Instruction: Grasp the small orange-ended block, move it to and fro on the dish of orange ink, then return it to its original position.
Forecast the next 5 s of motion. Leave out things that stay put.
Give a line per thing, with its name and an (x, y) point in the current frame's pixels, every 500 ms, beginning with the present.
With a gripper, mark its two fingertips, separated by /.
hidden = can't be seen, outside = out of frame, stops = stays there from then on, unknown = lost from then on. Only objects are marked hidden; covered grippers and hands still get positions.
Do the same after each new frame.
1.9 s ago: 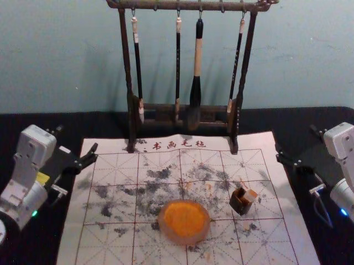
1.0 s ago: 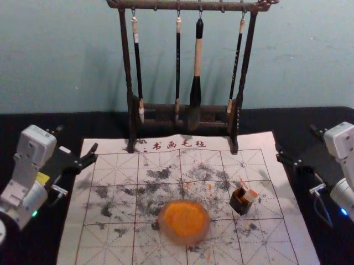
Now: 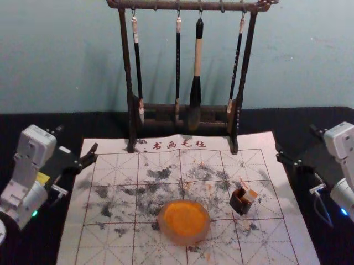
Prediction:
robot's right gripper: (279, 144)/(311, 126) (277, 145)/(309, 127) (272, 172)/(299, 147) (254, 204)/(276, 174) (244, 208)/(263, 180) (241, 205)/(260, 179) (241, 206)/(260, 180) (242, 204)/(258, 182) (246, 198)/(254, 187) (250, 195)/(253, 192) (251, 195)/(253, 192)

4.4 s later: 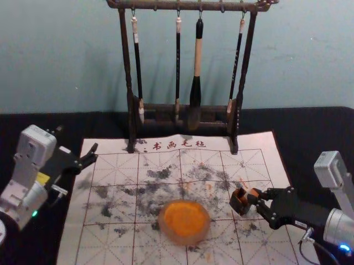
small orange ink block: (247, 199) (247, 198) (247, 198) (248, 196) (250, 185) (239, 180) (217, 192) (198, 208) (188, 218) (183, 219) (181, 216)
robot's right gripper: (251, 195)/(253, 192) (251, 195)/(253, 192) (251, 195)/(253, 192) (251, 193)/(253, 190) (254, 183)/(257, 179) (246, 171)/(248, 168) (217, 189)/(219, 185) (199, 209)/(200, 204) (189, 217)/(190, 213) (184, 218)/(185, 214) (182, 213)/(183, 209)

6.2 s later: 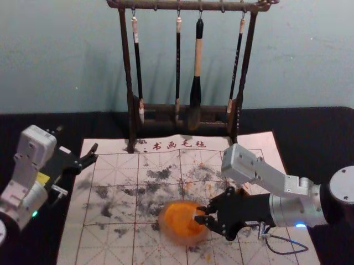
small orange ink block: (195, 218) (188, 221) (188, 213) (195, 210) (198, 221) (188, 225) (189, 214) (195, 212) (196, 221) (193, 222) (195, 212)
robot's right gripper: (197, 217)/(198, 212) (190, 223)/(191, 218) (189, 211)/(190, 207) (198, 208)/(198, 204) (200, 219)/(201, 214) (190, 224)/(190, 220) (189, 213)/(189, 209) (197, 207)/(198, 203) (198, 220)/(198, 216) (190, 223)/(190, 219) (190, 208)/(191, 203)

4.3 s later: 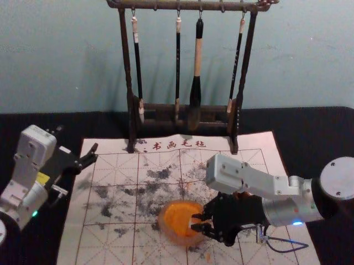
small orange ink block: (192, 226) (194, 216) (197, 206) (208, 203) (238, 188) (248, 187) (252, 187) (250, 192) (248, 195) (246, 197) (246, 198)
robot's right gripper: (194, 224)/(194, 220) (188, 214)/(188, 210) (196, 202)/(197, 198) (207, 200)/(208, 196) (238, 185)/(239, 181) (252, 181)/(254, 177) (253, 183)/(255, 179) (252, 188)/(253, 184) (249, 192)/(251, 188) (247, 194)/(249, 190) (246, 195)/(247, 191)

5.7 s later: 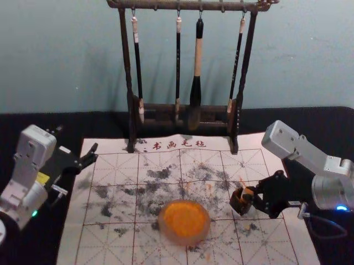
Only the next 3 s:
robot's right gripper: (245, 195)/(247, 191) (241, 203)/(249, 184) (239, 209)/(252, 178) (245, 154)/(269, 127) (284, 164)/(316, 143) (281, 173)/(313, 153) (282, 172)/(313, 152)

